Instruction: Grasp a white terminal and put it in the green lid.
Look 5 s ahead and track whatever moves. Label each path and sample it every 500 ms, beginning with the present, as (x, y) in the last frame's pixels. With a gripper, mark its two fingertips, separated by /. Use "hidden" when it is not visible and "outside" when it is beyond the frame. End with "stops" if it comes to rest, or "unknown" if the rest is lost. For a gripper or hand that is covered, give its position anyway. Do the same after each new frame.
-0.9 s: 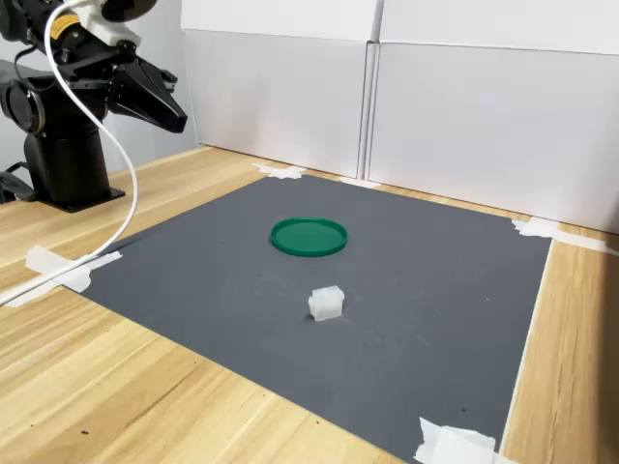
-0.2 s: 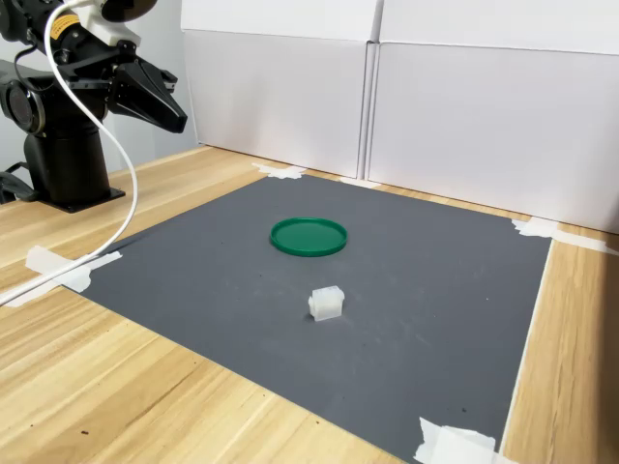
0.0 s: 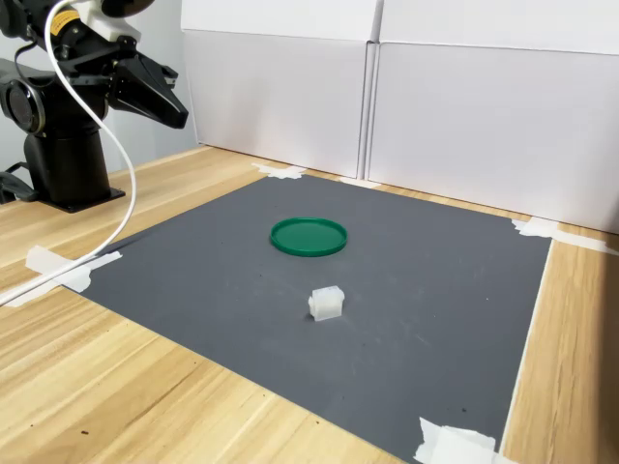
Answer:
black robot gripper: (181, 124)/(186, 117) (212, 100)/(218, 92) (246, 94)/(252, 87) (276, 114)/(277, 109) (298, 138)/(294, 134) (315, 163)/(303, 156) (330, 185)/(306, 174) (344, 208)/(308, 192) (347, 242)/(308, 218) (342, 282)/(304, 249) (340, 316)/(304, 277)

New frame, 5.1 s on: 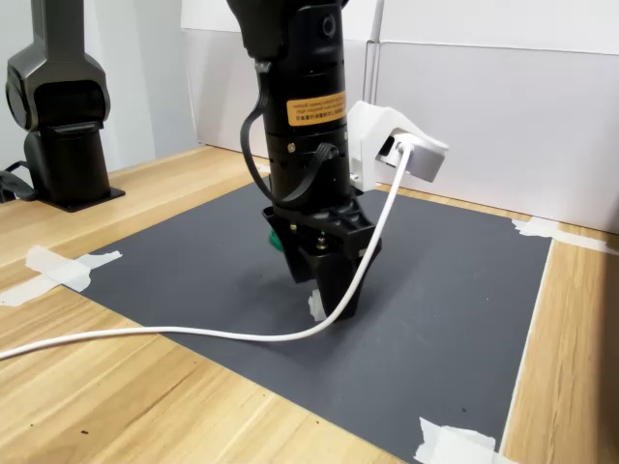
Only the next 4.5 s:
white terminal block: (326, 304) (326, 304) (329, 280) (337, 220) (344, 160) (299, 197) (307, 212) (309, 220) stops
black robot gripper: (342, 317)/(306, 279) (344, 323)/(314, 293) (341, 300)/(320, 278) (346, 236)/(330, 222) (351, 172)/(340, 165) (305, 208)/(295, 201) (312, 221)/(302, 215) (334, 192)/(310, 186) (359, 141)/(335, 142) outside

